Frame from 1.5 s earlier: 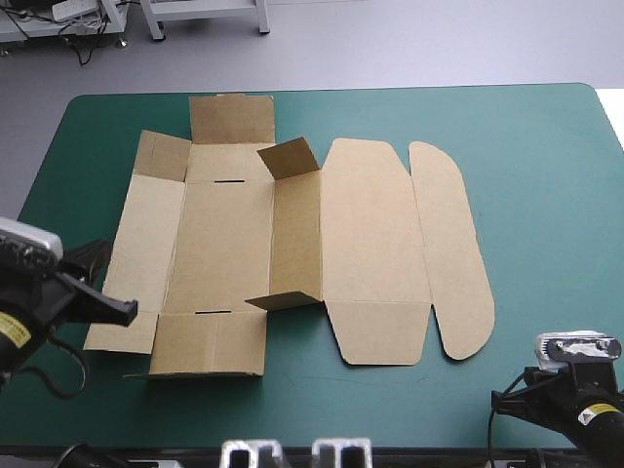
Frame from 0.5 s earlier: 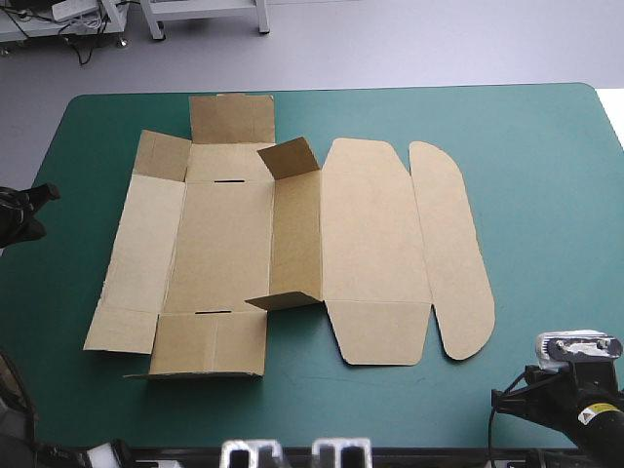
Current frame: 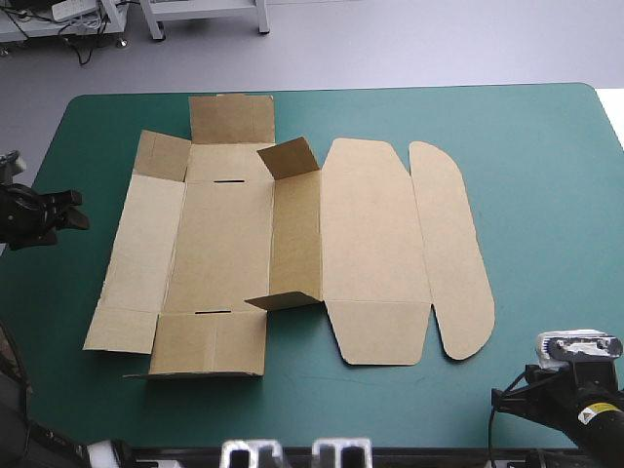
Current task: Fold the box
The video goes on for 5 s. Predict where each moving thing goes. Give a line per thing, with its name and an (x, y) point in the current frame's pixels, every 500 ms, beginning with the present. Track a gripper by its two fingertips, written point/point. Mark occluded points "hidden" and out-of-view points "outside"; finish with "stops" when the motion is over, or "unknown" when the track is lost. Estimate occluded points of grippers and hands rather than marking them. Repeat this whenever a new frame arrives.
brown cardboard box: (291, 246) (296, 244) (302, 243) (315, 255) (329, 270) (355, 287) (383, 300) (384, 297) (383, 296) (383, 296) (376, 296)
left gripper: (78, 199)/(88, 224) (114, 235)/(117, 246) (151, 271)/(147, 268) (188, 235)/(185, 234) (225, 185)/(225, 189) (282, 160)/(284, 168) (334, 172)/(335, 181) stops
right gripper: (528, 368)/(559, 367) (528, 368)/(559, 367) (528, 368)/(559, 367) (528, 368)/(558, 367) (528, 368)/(558, 367) (530, 364)/(561, 362) (548, 326)/(578, 325) (568, 237)/(594, 235) (554, 142)/(570, 132) (509, 130)/(522, 110) (504, 166)/(509, 151)

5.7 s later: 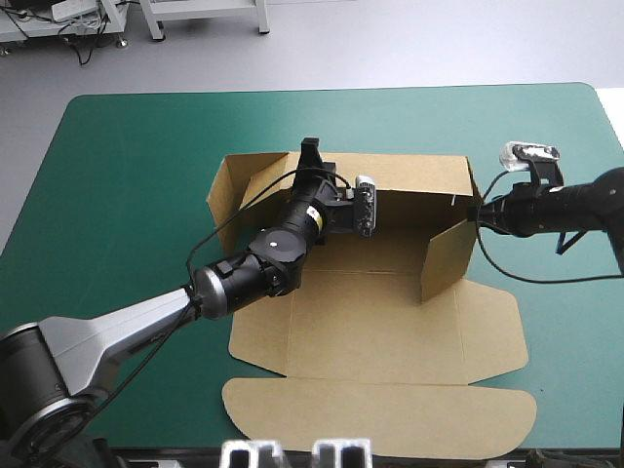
brown cardboard box: (371, 296) (371, 296) (361, 297) (350, 298) (347, 298) (358, 299) (380, 299) (390, 298) (394, 300) (399, 303) (387, 305)
left gripper: (331, 167)/(333, 177) (331, 167)/(333, 177) (330, 166)/(332, 177) (329, 166)/(331, 177) (329, 166)/(331, 176) (333, 166)/(334, 177) (340, 167)/(342, 177) (348, 166)/(349, 184) (366, 166)/(369, 197) (402, 176)/(407, 211) (271, 169)/(286, 191)
right gripper: (471, 216)/(471, 210) (467, 260)/(468, 253) (460, 266)/(461, 259) (453, 272)/(453, 265) (449, 266)/(449, 260) (446, 244)/(447, 238) (454, 215)/(460, 210) (459, 203)/(468, 199) (459, 203)/(468, 199) (458, 204)/(467, 200) (445, 200)/(454, 197)

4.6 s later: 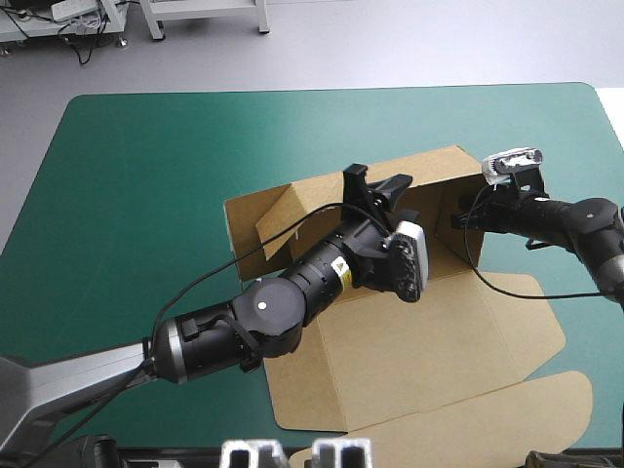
brown cardboard box: (400, 303) (384, 305) (368, 304) (349, 284) (344, 280) (344, 280) (346, 286) (349, 292) (346, 269) (343, 250) (340, 232)
left gripper: (410, 178)/(416, 214) (234, 166)/(251, 186) (92, 163)/(118, 170) (103, 199)/(124, 209) (109, 199)/(114, 224) (110, 190)/(100, 218) (111, 189)/(99, 216) (112, 189)/(101, 215) (145, 173)/(142, 186) (170, 155)/(170, 162) (188, 144)/(188, 151)
right gripper: (458, 204)/(467, 200) (441, 198)/(450, 197) (425, 195)/(435, 195) (413, 199)/(423, 199) (421, 151)/(440, 150) (429, 176)/(448, 174) (422, 195)/(437, 192) (413, 208)/(424, 206) (430, 178)/(441, 177) (435, 159)/(446, 159) (433, 145)/(444, 145)

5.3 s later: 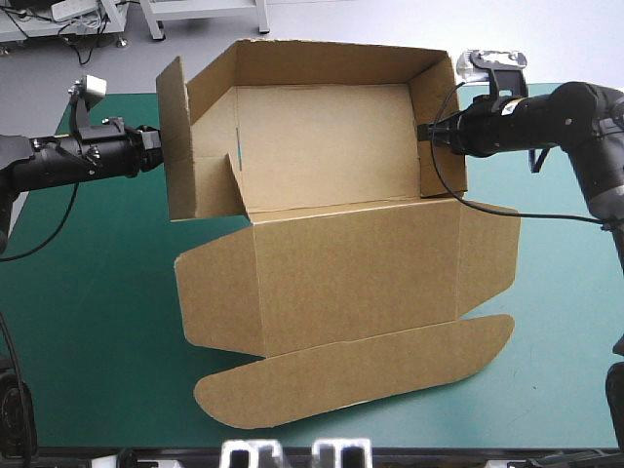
brown cardboard box: (339, 223) (347, 224) (342, 223) (331, 226) (314, 231) (300, 234) (316, 258) (325, 287) (321, 304) stops
left gripper: (195, 142)/(195, 149) (231, 149)/(231, 155) (241, 151)/(241, 158) (241, 152)/(241, 160) (230, 160)/(228, 167) (207, 164)/(201, 170) (223, 184)/(211, 188) (244, 204)/(233, 206) (250, 220)/(240, 220) (259, 224)/(241, 222) (263, 227)/(231, 221)
right gripper: (431, 137)/(442, 137) (424, 137)/(435, 137) (416, 136)/(427, 136) (402, 139)/(413, 139) (384, 147)/(395, 147) (373, 156)/(384, 156) (393, 177)/(404, 177) (406, 207)/(416, 207) (396, 229)/(406, 229) (389, 231)/(409, 230) (382, 229)/(413, 225)

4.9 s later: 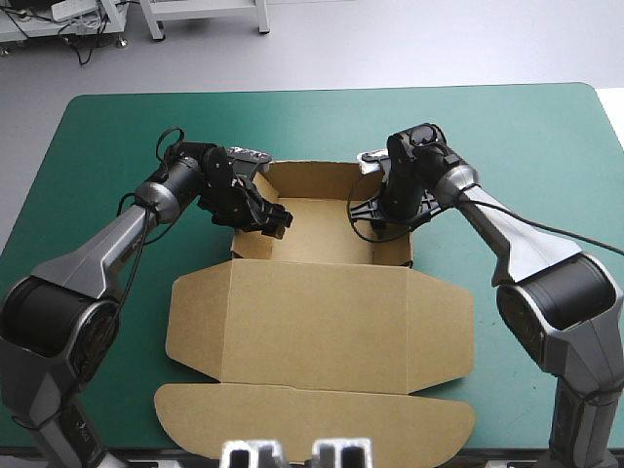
brown cardboard box: (320, 304) (320, 303) (320, 302) (322, 300) (393, 293) (464, 285) (532, 278) stops
left gripper: (280, 234)/(242, 227) (218, 209)/(202, 206) (157, 184)/(163, 184) (97, 161)/(125, 165) (87, 231)/(117, 233) (76, 302)/(109, 302) (66, 368)/(101, 367) (62, 366)/(96, 364) (58, 360)/(92, 357) (61, 356)/(95, 353) (81, 353)/(114, 354)
right gripper: (378, 233)/(411, 229) (390, 217)/(417, 215) (403, 202)/(423, 200) (414, 186)/(429, 186) outside outside outside outside outside outside (524, 321)/(558, 320)

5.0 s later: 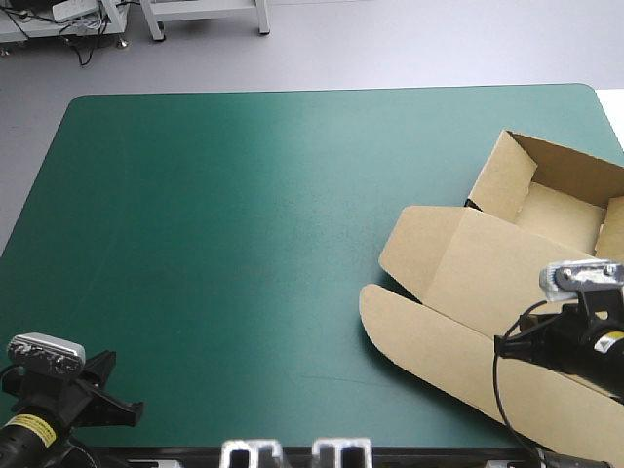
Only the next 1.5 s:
left gripper: (80, 352)/(113, 354) (102, 364)/(133, 358) (107, 365)/(138, 360) (111, 367)/(143, 362)
right gripper: (524, 318)/(558, 317) (532, 363)/(563, 362) stops

